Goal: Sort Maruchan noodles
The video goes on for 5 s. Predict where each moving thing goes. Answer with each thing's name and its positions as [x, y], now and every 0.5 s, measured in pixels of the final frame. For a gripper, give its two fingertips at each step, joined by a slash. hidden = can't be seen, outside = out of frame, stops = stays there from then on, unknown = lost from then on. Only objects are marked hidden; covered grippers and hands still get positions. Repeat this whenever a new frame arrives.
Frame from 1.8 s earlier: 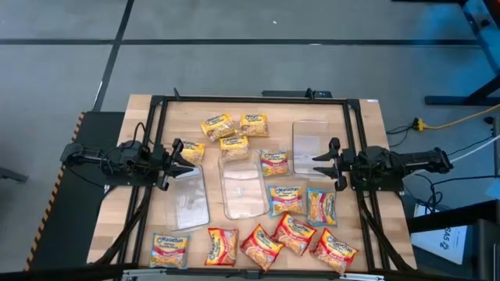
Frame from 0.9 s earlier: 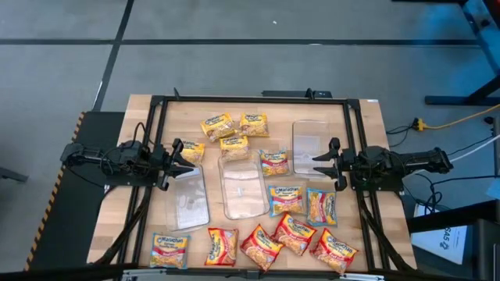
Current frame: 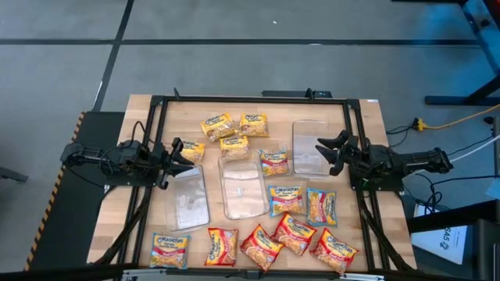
robot's left gripper: [194, 165]/[193, 168] [183, 131]/[183, 132] [168, 114]/[168, 115] [172, 111]/[174, 113] [190, 125]/[192, 127] [198, 118]/[200, 119] [172, 131]/[175, 133] [181, 138]/[183, 140] [183, 143]/[185, 145] [186, 145]/[187, 146] [188, 142]/[188, 142]
robot's right gripper: [316, 146]/[317, 140] [324, 137]/[323, 133] [324, 136]/[323, 133] [323, 137]/[323, 133] [320, 140]/[320, 136] [319, 142]/[319, 138] [319, 142]/[319, 138] [317, 143]/[318, 139] stops

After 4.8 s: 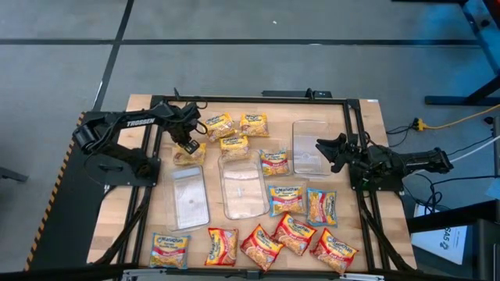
yellow Maruchan noodle packet: [189, 154] [191, 154] [192, 154] [194, 154] [194, 154] [194, 154] [193, 153] [192, 152] [194, 150] [198, 143] [197, 146]
robot's left gripper: [186, 145]/[186, 145] [188, 145]/[188, 145] [192, 135]/[192, 135] [177, 141]/[180, 145] [182, 146]/[187, 150] [186, 146]/[191, 150] [186, 147]/[191, 150] [188, 150]/[189, 151] [188, 144]/[188, 144] [188, 137]/[188, 137] [192, 134]/[192, 134]

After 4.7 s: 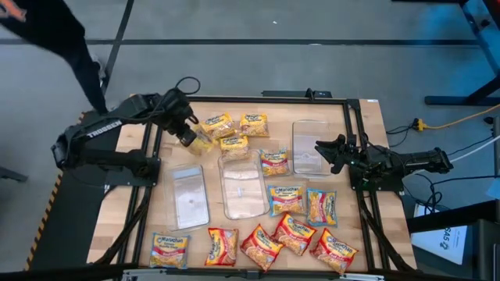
yellow Maruchan noodle packet: [199, 140] [196, 150] [194, 160] [192, 164] [190, 166] [188, 169] [187, 171] [186, 174] stops
robot's left gripper: [192, 134]/[192, 134] [187, 140]/[187, 140] [187, 155]/[187, 155] [193, 163]/[193, 163] [185, 165]/[186, 166] [177, 164]/[180, 168] [176, 168]/[179, 171] [191, 133]/[195, 136] [202, 97]/[206, 100] [199, 124]/[203, 125] [202, 136]/[205, 136]

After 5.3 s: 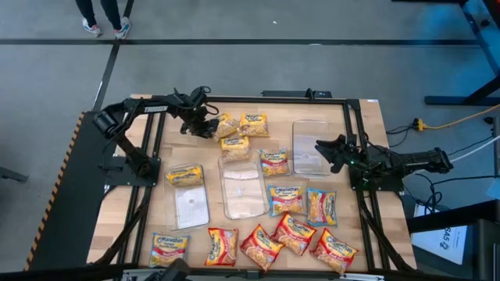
yellow Maruchan noodle packet: [223, 126] [223, 126] [224, 126] [226, 125] [227, 124] [220, 118] [214, 112] [206, 139] [202, 159] [204, 171] [205, 179]
robot's left gripper: [209, 138]/[212, 138] [209, 138]/[212, 138] [209, 136]/[213, 135] [214, 134]/[215, 134] [219, 133]/[219, 133] [210, 116]/[210, 116] [200, 114]/[200, 114] [189, 139]/[189, 139] [197, 161]/[197, 161] [198, 174]/[198, 174] [193, 174]/[193, 174]

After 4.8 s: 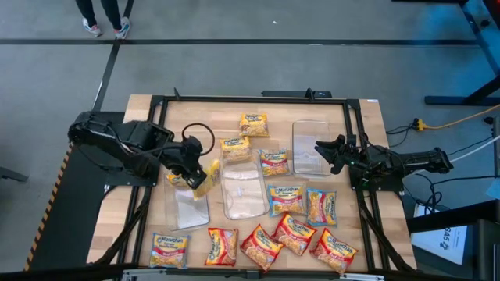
yellow Maruchan noodle packet: [205, 179] [204, 179] [202, 182] [201, 186] [195, 189] [189, 191] stops
robot's left gripper: [198, 175]/[198, 175] [190, 171]/[190, 171] [189, 174]/[189, 174] [184, 181]/[184, 181] [174, 185]/[175, 187] [178, 172]/[181, 175] [214, 111]/[217, 114] [228, 93]/[230, 95] [220, 108]/[222, 110] [215, 112]/[218, 114] [202, 122]/[205, 124]
robot's right gripper: [315, 147]/[316, 143] [314, 149]/[315, 145] [314, 149]/[315, 145] [314, 149]/[315, 145] [314, 149]/[315, 145] [314, 149]/[315, 145] [315, 147]/[316, 143] [322, 135]/[323, 131] [357, 116]/[358, 106] [345, 52]/[356, 48] [310, 70]/[317, 67]

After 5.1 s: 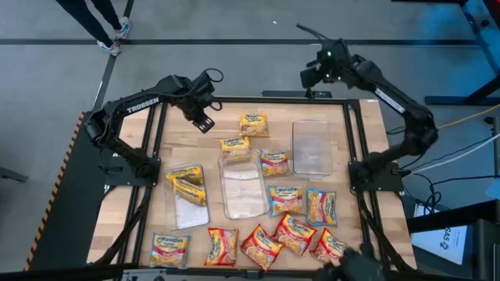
yellow Maruchan noodle packet: [254, 125] [254, 125] [254, 125] [254, 125] [253, 126] [241, 130] [226, 135] [210, 145] [189, 174] [183, 184] [184, 184]
robot's left gripper: [201, 123]/[203, 125] [194, 136]/[197, 138] [199, 130]/[202, 132] [201, 133]/[204, 135] [199, 130]/[202, 133] [193, 124]/[196, 127] [183, 115]/[187, 117] [177, 125]/[180, 127] [172, 124]/[175, 126] [175, 131]/[178, 133] [162, 161]/[163, 163]
robot's right gripper: [306, 75]/[313, 73] [280, 106]/[285, 106] [262, 109]/[267, 108] [260, 119]/[265, 117] [260, 120]/[261, 120] [244, 118]/[244, 118] [226, 113]/[226, 113] [211, 142]/[211, 142] [194, 170]/[194, 170] [188, 187]/[188, 187] [188, 188]/[188, 188]

